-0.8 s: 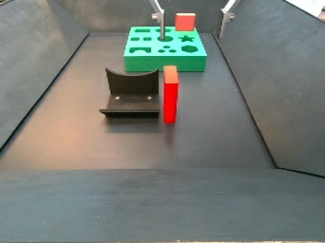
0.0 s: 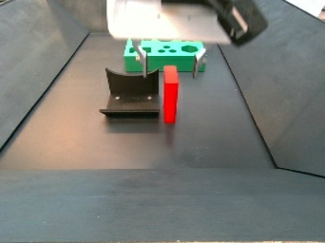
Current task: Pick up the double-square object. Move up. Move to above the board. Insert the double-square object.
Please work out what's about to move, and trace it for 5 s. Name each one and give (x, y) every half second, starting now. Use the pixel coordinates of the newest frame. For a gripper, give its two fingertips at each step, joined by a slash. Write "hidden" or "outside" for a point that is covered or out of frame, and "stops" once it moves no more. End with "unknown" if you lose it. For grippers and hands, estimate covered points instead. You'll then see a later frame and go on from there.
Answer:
red double-square object: (171, 94) (175, 94) (175, 95) (176, 85) (177, 75) (157, 49) (147, 25) (166, 8) hidden hidden hidden
gripper: (148, 75)/(191, 77) (166, 89)/(184, 90) (166, 90)/(184, 91) (165, 88)/(183, 89) (166, 68)/(186, 69) (147, 42)/(170, 45) (136, 3)/(163, 8) outside outside outside outside

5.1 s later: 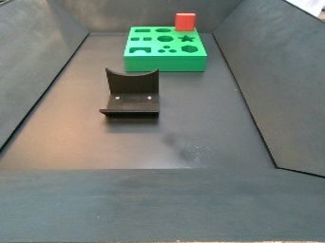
red double-square object: hidden hidden hidden hidden hidden hidden (141, 2) (139, 4) (138, 9) (141, 20) (138, 20)
gripper: outside outside outside outside outside outside outside outside (137, 3)/(136, 6) (140, 12)/(139, 16) (134, 12)/(133, 16)

